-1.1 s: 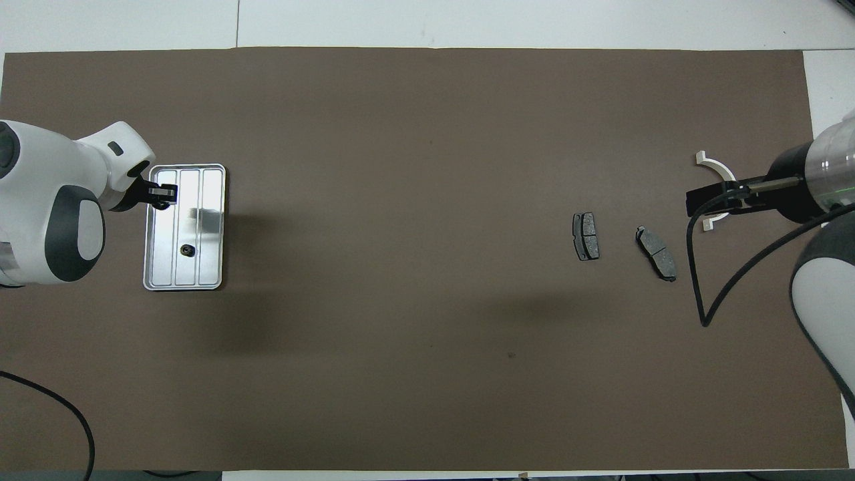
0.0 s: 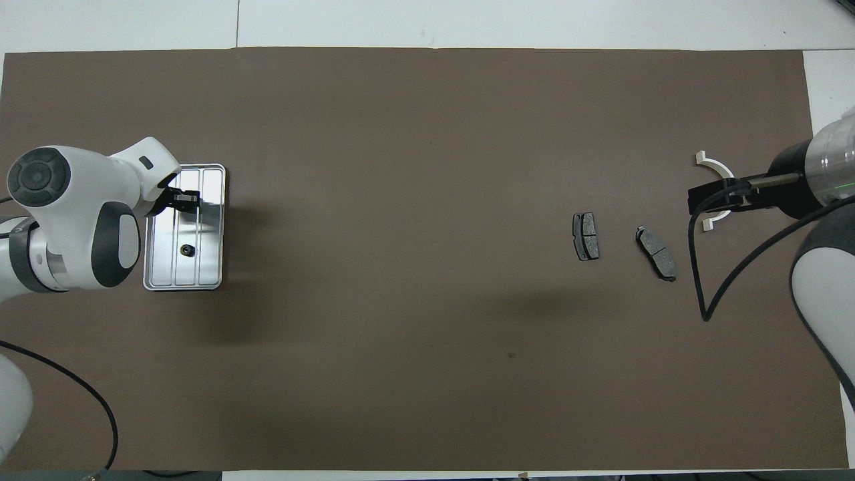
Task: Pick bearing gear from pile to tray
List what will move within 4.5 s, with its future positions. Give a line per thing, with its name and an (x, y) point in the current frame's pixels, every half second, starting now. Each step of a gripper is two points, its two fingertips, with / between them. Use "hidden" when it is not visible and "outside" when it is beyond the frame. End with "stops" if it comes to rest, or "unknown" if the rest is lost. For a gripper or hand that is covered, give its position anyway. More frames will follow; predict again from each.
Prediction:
robot's left gripper: (189, 199)/(172, 198) (192, 200)/(171, 199) (198, 199)/(151, 197) (122, 158)/(62, 165) (77, 250)/(6, 256) (67, 251)/outside (64, 240)/outside (82, 239)/(7, 238) (94, 242)/(20, 238) (92, 243)/(17, 243)

